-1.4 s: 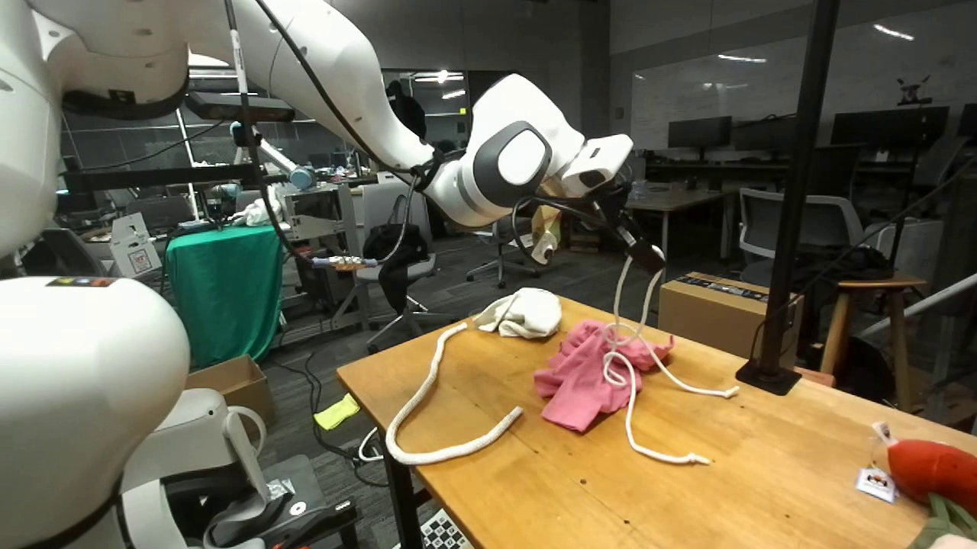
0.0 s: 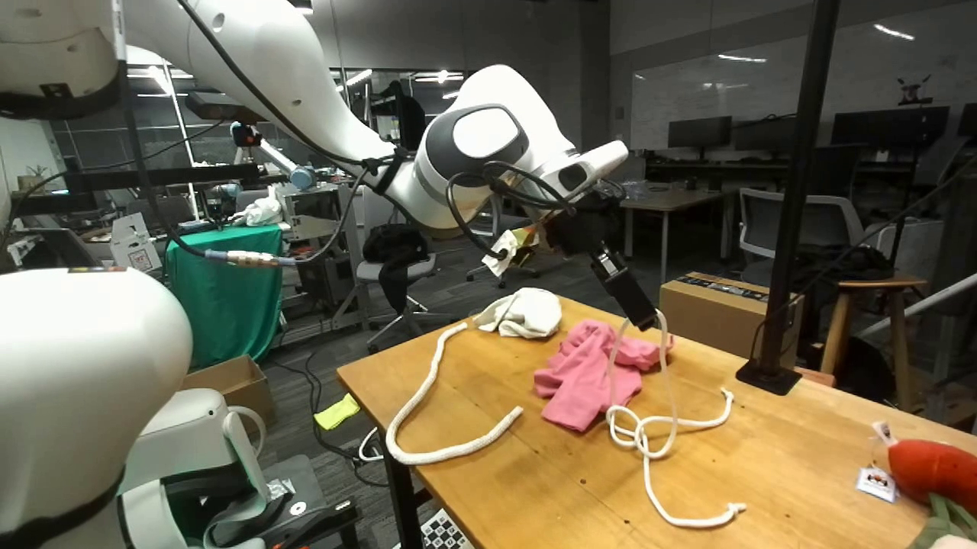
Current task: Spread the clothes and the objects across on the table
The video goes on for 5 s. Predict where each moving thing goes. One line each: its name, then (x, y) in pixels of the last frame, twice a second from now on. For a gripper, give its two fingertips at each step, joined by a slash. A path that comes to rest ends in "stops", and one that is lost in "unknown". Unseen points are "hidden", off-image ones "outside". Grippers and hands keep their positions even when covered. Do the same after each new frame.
thin white rope: (658, 429) (665, 445) (667, 455) (662, 458) (656, 465) (656, 465) (655, 464) (658, 483) stops
gripper: (656, 334)/(656, 333) (662, 387)/(662, 386) (641, 430)/(641, 429) (618, 448)/(618, 448) (615, 513)/(615, 512) (615, 505)/(615, 504) (613, 485)/(611, 483) (618, 488)/(598, 470) (570, 398)/(527, 389) (517, 315)/(463, 315) (500, 250)/(448, 246)

